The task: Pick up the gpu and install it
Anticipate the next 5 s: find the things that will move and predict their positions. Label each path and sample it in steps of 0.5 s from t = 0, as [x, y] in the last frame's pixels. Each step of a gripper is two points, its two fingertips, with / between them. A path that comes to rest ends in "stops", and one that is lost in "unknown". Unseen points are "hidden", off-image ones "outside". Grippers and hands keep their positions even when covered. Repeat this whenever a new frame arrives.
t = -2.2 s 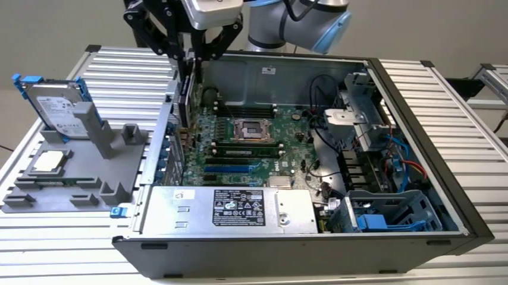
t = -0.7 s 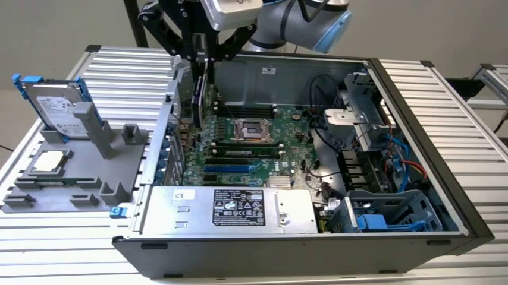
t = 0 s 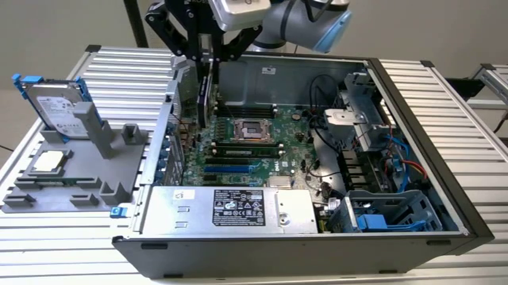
graphics card: [206, 85] [209, 85] [212, 85] [215, 85] [218, 85] [222, 85] [224, 86] [226, 86] [229, 86] [232, 86] [235, 86]
gripper: [210, 80]/[210, 80] [213, 81]/[213, 81] [216, 81]/[216, 81] [218, 81]/[218, 81] [221, 81]/[221, 81] [223, 81]/[223, 81] [226, 81]/[226, 81] [228, 81]/[228, 81] [231, 82]/[231, 82] [234, 82]/[234, 82] [236, 82]/[236, 82]

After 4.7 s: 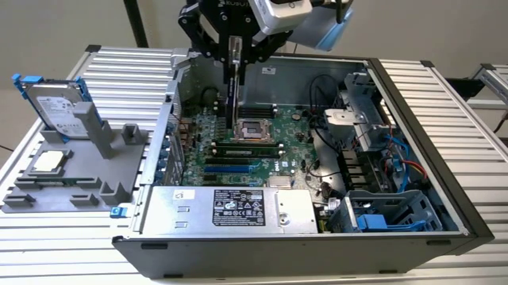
graphics card: [233, 86] [235, 86] [237, 86] [238, 86] [239, 86] [240, 86] [243, 86] [248, 86] stops
gripper: [235, 82]/[235, 82] [237, 82]/[237, 82] [239, 82]/[239, 82] [239, 82]/[239, 82] [239, 82]/[239, 82] [240, 82]/[240, 82] [244, 83]/[244, 83] [248, 83]/[248, 83] stops

